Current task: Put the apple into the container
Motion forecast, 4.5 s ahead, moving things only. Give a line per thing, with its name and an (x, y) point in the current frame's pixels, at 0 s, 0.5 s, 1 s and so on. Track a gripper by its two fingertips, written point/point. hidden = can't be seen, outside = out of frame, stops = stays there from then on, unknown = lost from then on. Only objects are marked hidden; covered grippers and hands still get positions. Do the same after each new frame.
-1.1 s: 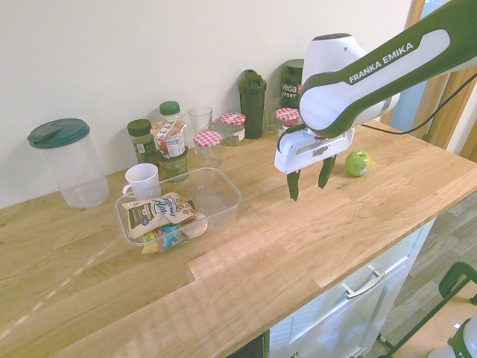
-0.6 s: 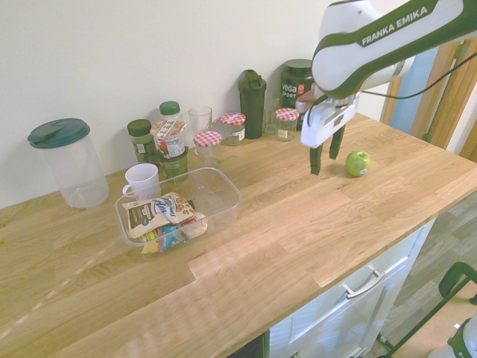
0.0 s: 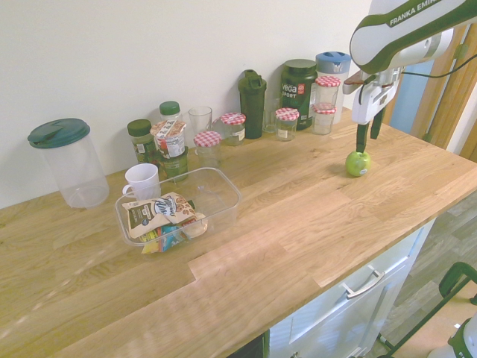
green apple: (358, 163) (358, 163) (358, 163) (354, 156) (258, 143) (211, 167) (205, 181) (208, 192) (210, 200) (209, 200)
robot gripper: (360, 152)/(373, 139) (355, 161)/(369, 148) (350, 170)/(364, 158) (345, 165)/(360, 152) (248, 156)/(269, 138) (199, 179)/(220, 161) (193, 193)/(215, 176) (194, 201)/(217, 183) (193, 202)/(219, 182) (195, 182)/(223, 167)

